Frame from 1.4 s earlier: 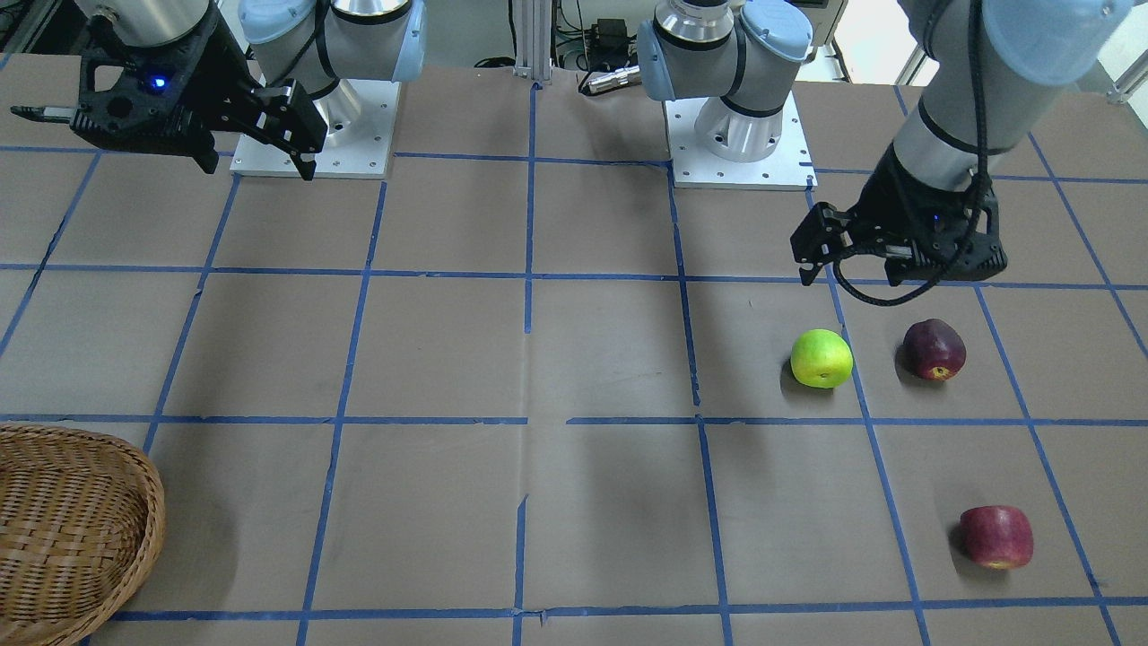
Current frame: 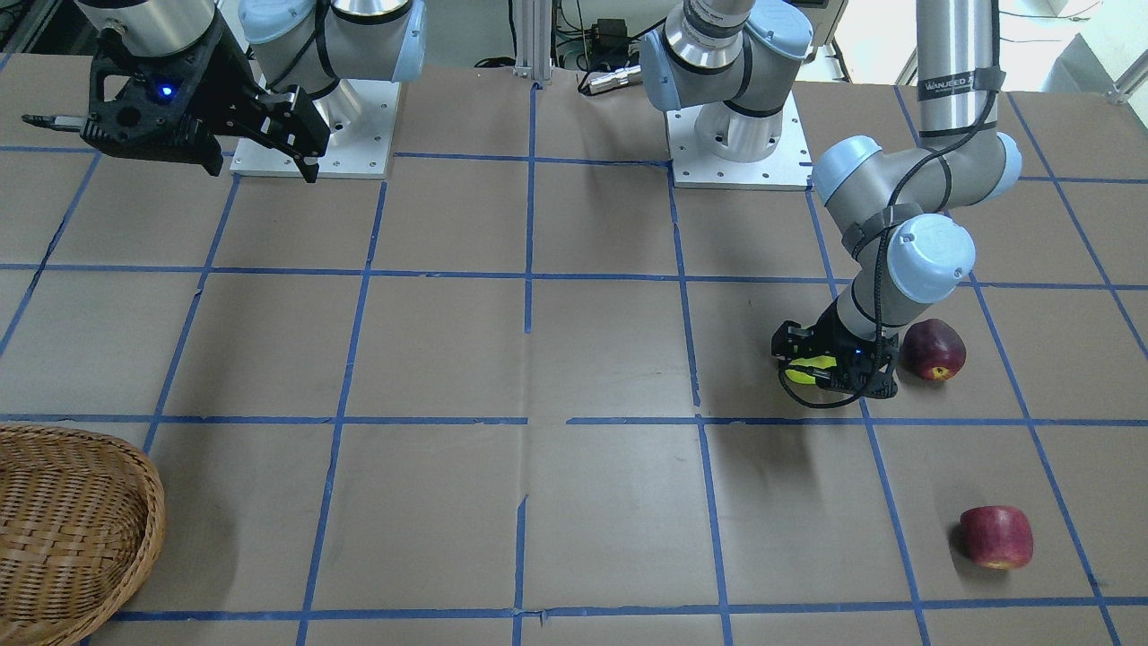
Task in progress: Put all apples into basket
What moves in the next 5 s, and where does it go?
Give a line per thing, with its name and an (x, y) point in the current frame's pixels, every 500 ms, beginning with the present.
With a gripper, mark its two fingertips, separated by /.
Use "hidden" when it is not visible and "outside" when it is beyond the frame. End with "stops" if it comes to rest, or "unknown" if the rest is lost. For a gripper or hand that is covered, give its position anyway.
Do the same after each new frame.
green apple: (822, 359) (713, 374) (604, 390) (543, 398) (539, 398) (535, 398) (535, 398) (535, 398) (505, 406) (430, 426) (355, 445)
dark purple apple: (933, 350) (933, 350) (933, 350) (933, 350) (933, 350) (933, 350) (933, 350) (933, 350) (914, 354) (864, 363) (815, 372)
robot's left gripper: (834, 371)/(783, 363) (792, 382)/(740, 387) (625, 404)/(573, 415) (568, 401)/(516, 413) (633, 414)/(573, 434) (818, 375)/(749, 378) (966, 344)/(899, 329) (981, 355)/(919, 336) (948, 370)/(891, 352) (939, 372)/(894, 357) (910, 386)/(863, 377)
robot's right gripper: (311, 178)/(223, 171) (310, 179)/(222, 173) (303, 183)/(215, 176) (293, 205)/(208, 196) (306, 284)/(222, 276) (447, 354)/(369, 364) (544, 356)/(475, 376) (555, 366)/(492, 388) (557, 371)/(497, 394) (558, 385)/(500, 408) (530, 403)/(470, 423)

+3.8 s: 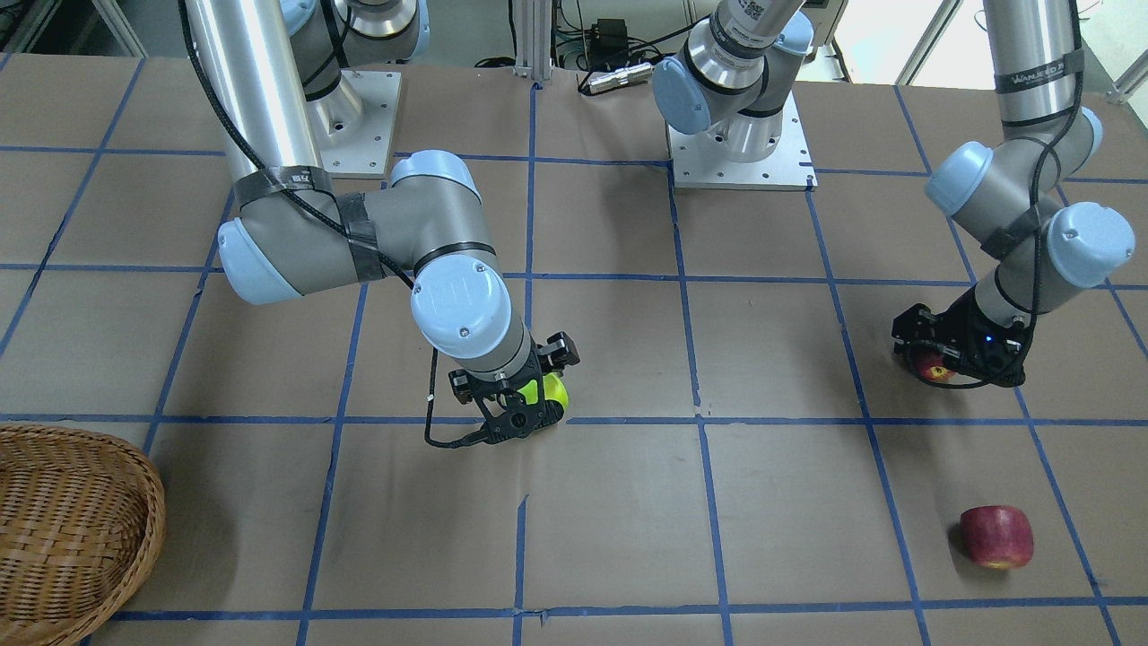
green apple: (535, 398) (459, 418) (384, 438) (309, 457) hidden hidden hidden hidden hidden hidden hidden
dark purple apple: (933, 350) (884, 359) (834, 368) (785, 378) (656, 397) (546, 412) stops
robot's left gripper: (957, 367)/(898, 348) (944, 373)/(890, 355) (934, 376)/(887, 364) (822, 398)/(772, 397) (626, 415)/(577, 423) (569, 417)/(522, 427) (610, 409)/(547, 426) (818, 467)/(745, 473) (1009, 520)/(930, 502) (1034, 530)/(963, 510) (1013, 539)/(952, 521)
robot's right gripper: (556, 369)/(494, 391) (559, 380)/(499, 403) (551, 395)/(496, 416) (387, 433)/(315, 448) (111, 497)/(24, 501) outside outside outside (289, 426)/(204, 450) (531, 374)/(462, 405) (565, 381)/(503, 410)

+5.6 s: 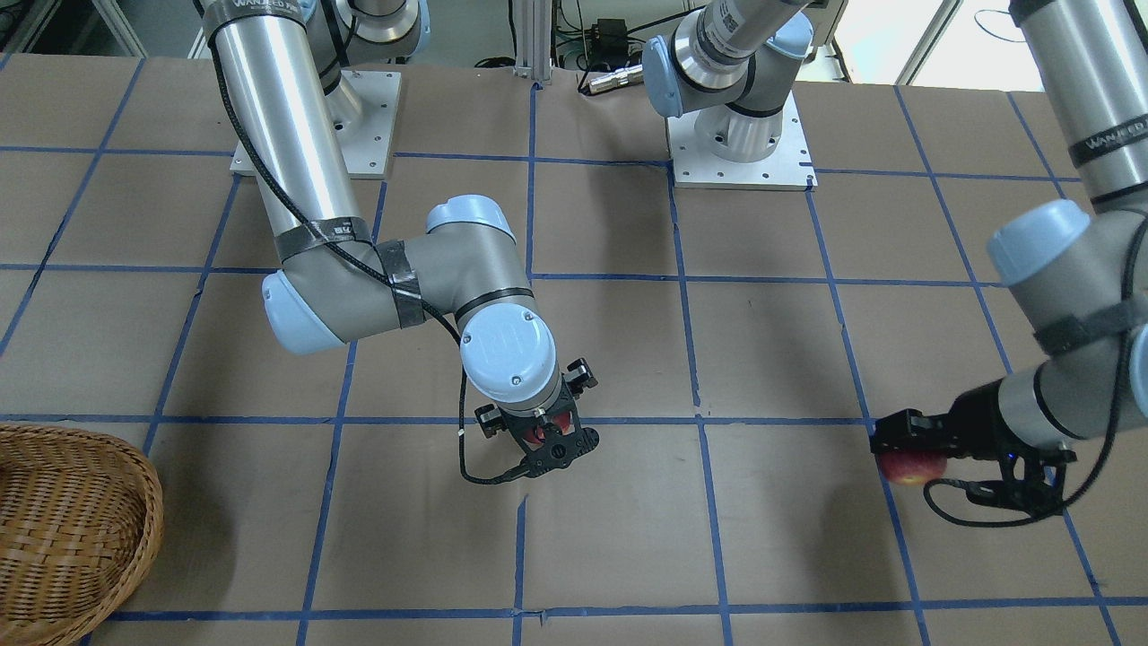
dark purple apple: (543, 416) (409, 447) (275, 477) (139, 503) (3, 507) (2, 525) hidden hidden (2, 531) stops
red apple: (911, 454) (786, 429) (662, 404) (556, 385) (536, 389) (539, 388) (540, 388) (540, 388) (540, 388) (540, 388) (501, 403)
robot's left gripper: (923, 454)/(873, 446) (784, 379)/(733, 380) (666, 375)/(616, 382) (572, 377)/(522, 382) (575, 378)/(512, 385) (675, 327)/(603, 333) (758, 242)/(678, 239) (795, 225)/(712, 226) (798, 217)/(715, 219) (803, 213)/(719, 216) (805, 210)/(721, 213)
robot's right gripper: (571, 392)/(513, 420) (564, 399)/(516, 422) (430, 457)/(369, 471) (158, 508)/(83, 505) (22, 517)/outside outside (29, 492)/outside (337, 423)/(254, 446) (514, 380)/(444, 402) (567, 364)/(502, 384) (579, 369)/(518, 385)

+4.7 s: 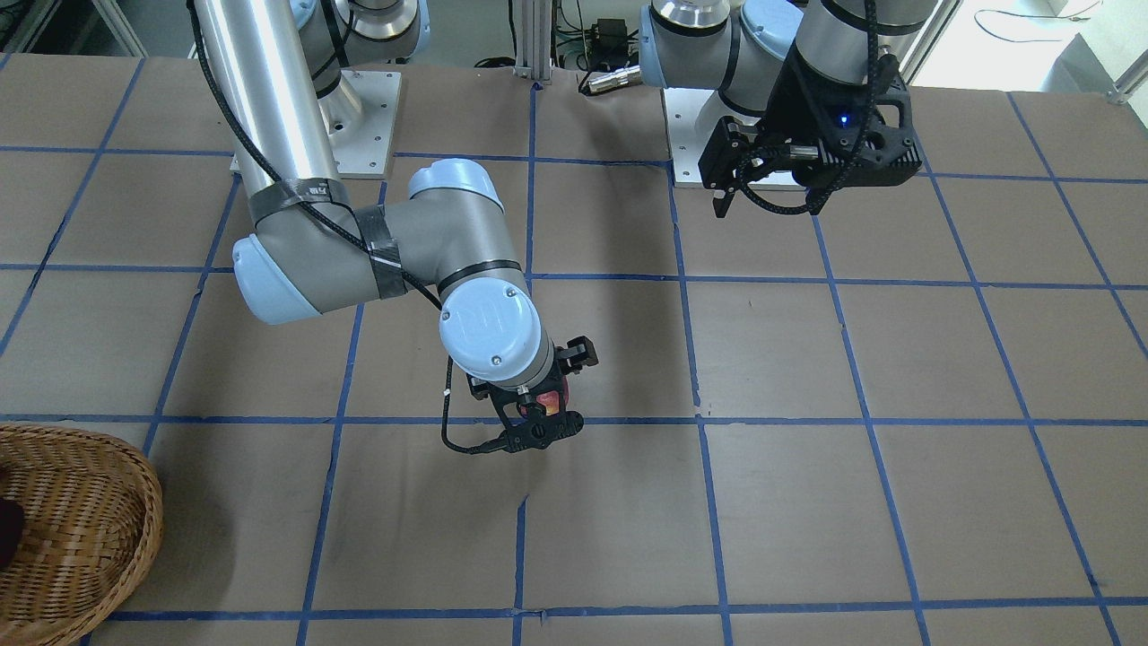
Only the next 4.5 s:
red apple: (540, 388) (484, 410) (428, 431) (318, 461) (145, 500) (56, 522) stops
robot's right gripper: (572, 365)/(509, 384) (578, 373)/(520, 388) (544, 400)/(491, 412) (308, 453)/(240, 451) (128, 500)/(56, 496) (102, 518)/(32, 519) (93, 513)/(11, 517) (98, 445)/(8, 449) (170, 312)/(74, 311) (287, 227)/(195, 226)

